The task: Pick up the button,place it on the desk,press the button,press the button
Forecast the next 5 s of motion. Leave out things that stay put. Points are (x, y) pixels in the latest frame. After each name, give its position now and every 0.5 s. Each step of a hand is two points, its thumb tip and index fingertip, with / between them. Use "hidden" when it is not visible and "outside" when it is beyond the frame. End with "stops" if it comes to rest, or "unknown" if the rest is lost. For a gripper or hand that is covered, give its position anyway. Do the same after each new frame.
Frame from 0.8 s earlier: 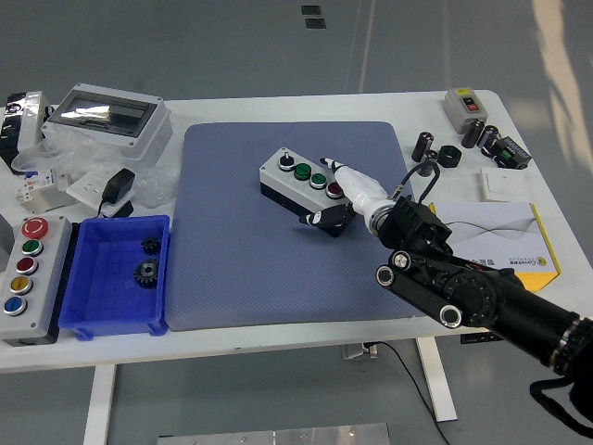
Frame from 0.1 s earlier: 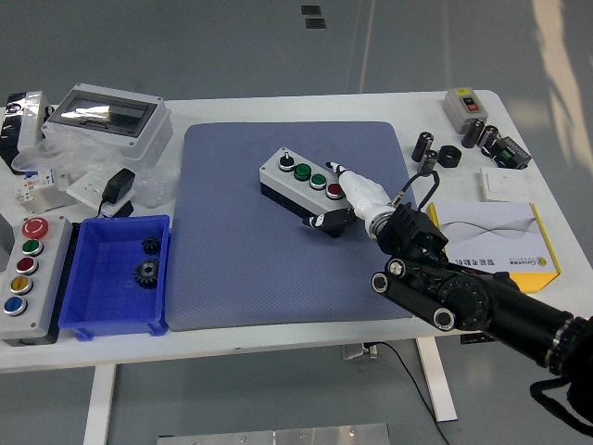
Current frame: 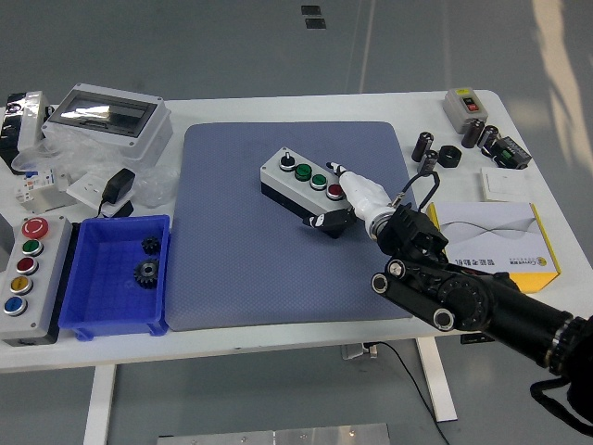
grey four-button control box: (308, 192) (309, 199) (289, 195) (298, 248) (305, 248) (303, 247) (307, 243) stops
white and black robot hand: (304, 222)/(327, 164) (309, 225)/(330, 177) (296, 222)/(305, 166) (310, 273)/(305, 217) (318, 274)/(311, 218) (316, 271)/(307, 215) (317, 262)/(302, 213) (320, 254)/(304, 209) (333, 225)/(316, 188) (350, 205)/(330, 173) (351, 205)/(330, 184)

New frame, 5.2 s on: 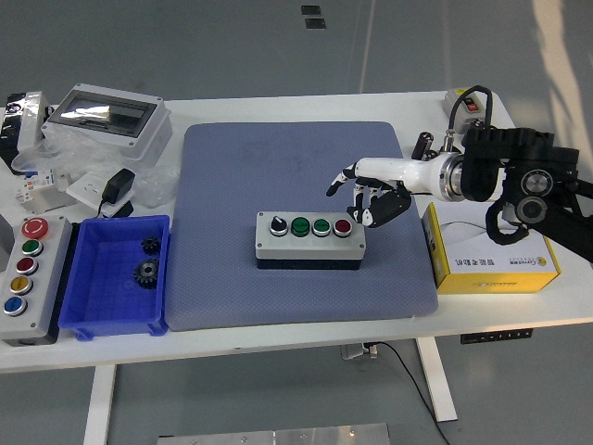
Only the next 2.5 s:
white and black robot hand: (347, 210)/(327, 195) (337, 229)/(318, 219) (340, 230)/(321, 221) (348, 213)/(327, 201) (403, 150)/(393, 121) (486, 144)/(498, 109)

